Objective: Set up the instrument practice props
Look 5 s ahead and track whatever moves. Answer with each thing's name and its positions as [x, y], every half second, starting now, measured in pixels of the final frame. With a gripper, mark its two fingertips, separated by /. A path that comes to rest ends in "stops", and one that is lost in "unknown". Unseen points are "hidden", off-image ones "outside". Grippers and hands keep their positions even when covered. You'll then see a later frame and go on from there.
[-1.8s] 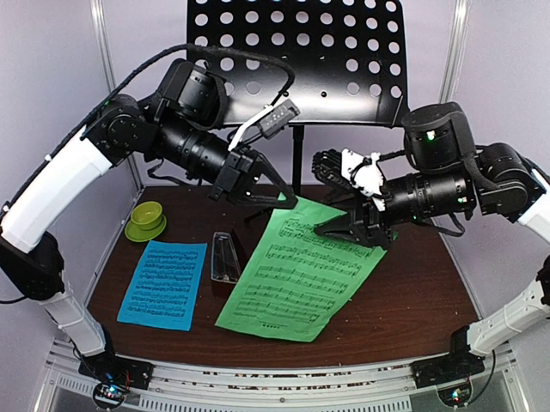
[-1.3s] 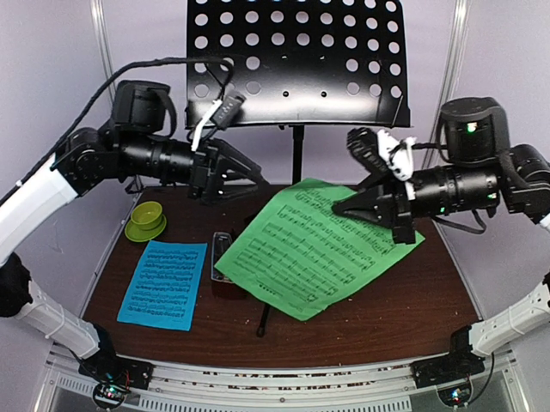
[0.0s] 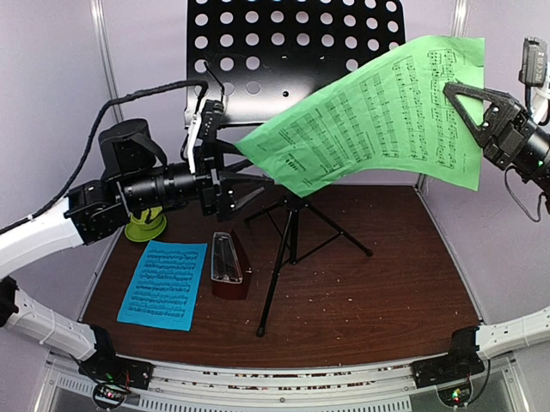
green sheet music: [382, 118] [365, 128] [348, 137] [327, 176] [317, 222] [322, 232] [323, 227] [337, 155] [348, 89] [340, 58] [328, 40]
robot's left gripper: [258, 156]/[272, 183] [295, 137]/[300, 147] [290, 138]/[290, 138] [268, 179]/[268, 179] [285, 209]/[285, 209] [286, 221]/[286, 222] [274, 214]/[276, 224] [227, 129]/[238, 147] [193, 70]/[220, 71] [197, 72]/[229, 71] [207, 86]/[239, 85]
robot's right gripper: [441, 86]/[441, 86] [432, 88]/[432, 88] [424, 106]/[428, 107] [384, 191]/[406, 166] [360, 200]/[376, 168] [332, 215]/[338, 194] [325, 209]/[325, 209] [383, 146]/[383, 146] [398, 42]/[398, 42] [395, 7]/[395, 7] outside

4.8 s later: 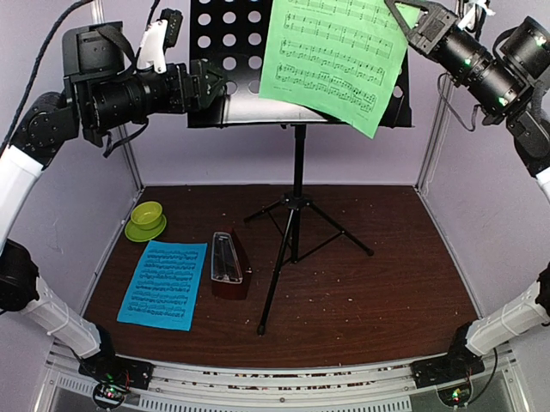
green sheet music: [335, 41] [320, 38] [318, 40] [314, 44] [310, 45] [308, 46] [303, 43] [298, 44] stops
robot's left gripper: [194, 80]/[226, 78] [211, 86]/[238, 83] [220, 88]/[234, 86] [218, 88]/[221, 87] [213, 90]/[215, 89] [211, 96]/[214, 96] [218, 98]/[219, 98] [225, 102]/[226, 102] [226, 102]/[227, 103] [205, 70]/[221, 74] [219, 83]/[236, 80]
robot's right gripper: outside outside outside [357, 4]/[357, 4] [351, 7]/[351, 7] [348, 9]/[348, 9] [350, 4]/[350, 4] [344, 5]/[344, 5] [332, 2]/[332, 2] [328, 4]/[328, 4] [335, 2]/[335, 2]

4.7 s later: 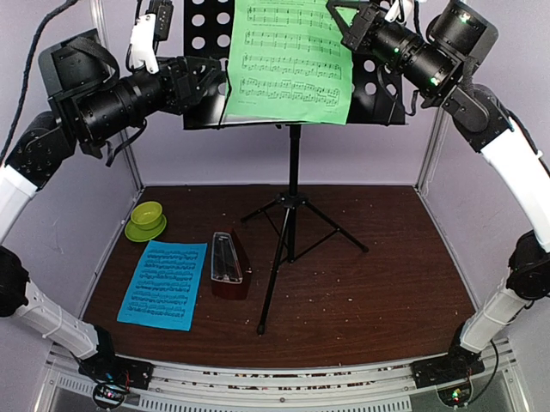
green sheet music: [292, 45] [298, 44] [298, 45] [298, 44] [294, 46] [277, 47] [256, 47] [234, 48] [223, 52] [214, 58] [206, 67]
robot's left gripper: [202, 65]/[220, 66] [227, 96]/[240, 92] [228, 90]/[230, 89] [231, 92]/[233, 91] [219, 102]/[220, 102] [229, 101]/[231, 102] [234, 103]/[235, 104] [238, 105]/[239, 106] [240, 105]/[241, 106] [236, 102]/[242, 107] [231, 103]/[251, 121]
robot's right gripper: [329, 3]/[330, 3] [336, 2]/[337, 2] [337, 6]/[337, 6] [339, 6]/[339, 6] [333, 12]/[333, 12] [329, 12]/[329, 12] outside [282, 1]/[282, 1] [268, 4]/outside [268, 2]/outside [270, 1]/outside

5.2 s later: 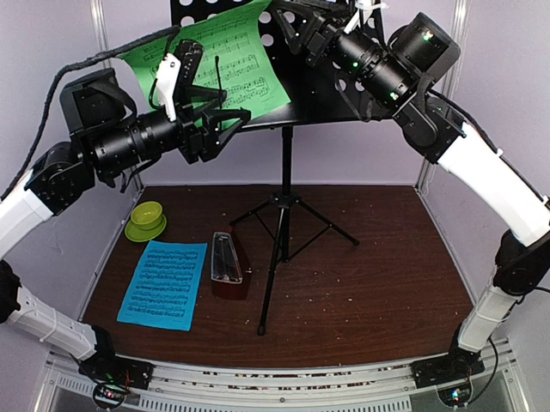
green sheet music: [206, 68] [203, 60] [199, 59] [196, 59] [196, 59] [196, 58] [208, 57] [213, 58] [216, 58] [222, 55] [233, 54]
robot's left gripper: [226, 95]/[249, 115] [187, 43]/[214, 46] [172, 32]/[203, 26] [179, 34]/[208, 29] [180, 36]/[208, 33] [171, 39]/[199, 35] [138, 46]/[167, 38] [140, 75]/[168, 68] [145, 80]/[160, 74] [173, 67]/[173, 66] [181, 51]/[182, 50]
robot's right gripper: [275, 4]/[297, 0] [292, 39]/[305, 36] [286, 78]/[295, 76] [292, 85]/[303, 84] [286, 89]/[293, 89] [287, 90]/[287, 90] [289, 103]/[289, 103] [289, 108]/[289, 108] [290, 108]/[290, 108] [295, 108]/[295, 108] [297, 109]/[297, 109]

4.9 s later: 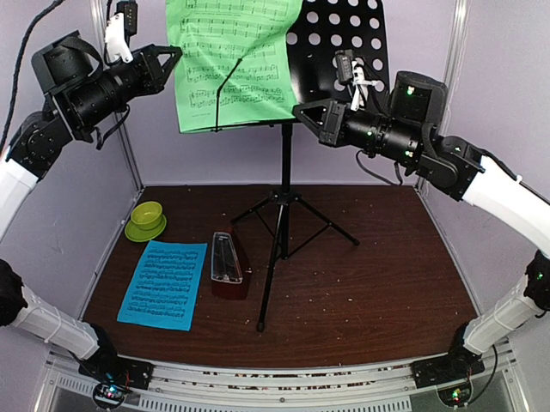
blue sheet music: [164, 285] [164, 285] [164, 285] [164, 285] [164, 285] [164, 285] [163, 285] [164, 285] [169, 293] stops
robot's left gripper: [179, 52]/[179, 52] [156, 54]/[177, 49] [137, 107]/[164, 101] [156, 190]/[181, 185] [137, 242]/[159, 230] [139, 249]/[159, 241] [144, 243]/[161, 235] [150, 243]/[165, 235] [161, 249]/[168, 245] [161, 231]/[161, 231] [153, 243]/[168, 238]
robot's right gripper: [296, 109]/[296, 109] [298, 103]/[310, 104] [322, 86]/[343, 88] [350, 155]/[368, 150] [351, 172]/[370, 168] [352, 170]/[372, 168] [345, 164]/[368, 163] [342, 157]/[366, 157] [344, 156]/[367, 157] [347, 151]/[369, 152] [347, 150]/[368, 151]

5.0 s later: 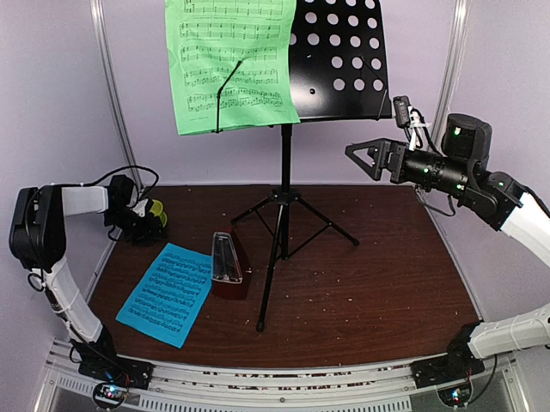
blue sheet music: [170, 294] [171, 295] [172, 296] [170, 284] [175, 263] [181, 244] [182, 244] [179, 215] [178, 180] [172, 161] [165, 149]
robot's left gripper: [153, 243]/[168, 238] [156, 253]/[171, 249] [170, 251]/[176, 250] [170, 245]/[170, 245] [160, 205]/[160, 205] [156, 196]/[157, 196] [159, 196]/[159, 196] [156, 173]/[156, 173] [123, 119]/[123, 119] [101, 76]/[100, 76] [100, 57]/[100, 57]
robot's right gripper: [347, 150]/[368, 151] [344, 151]/[365, 154] [338, 152]/[360, 155] [337, 150]/[359, 154] [334, 150]/[354, 153] [334, 158]/[353, 159] [339, 161]/[356, 161] [327, 171]/[343, 169] [302, 189]/[311, 176] [250, 176]/[257, 161] [233, 158]/[238, 148]

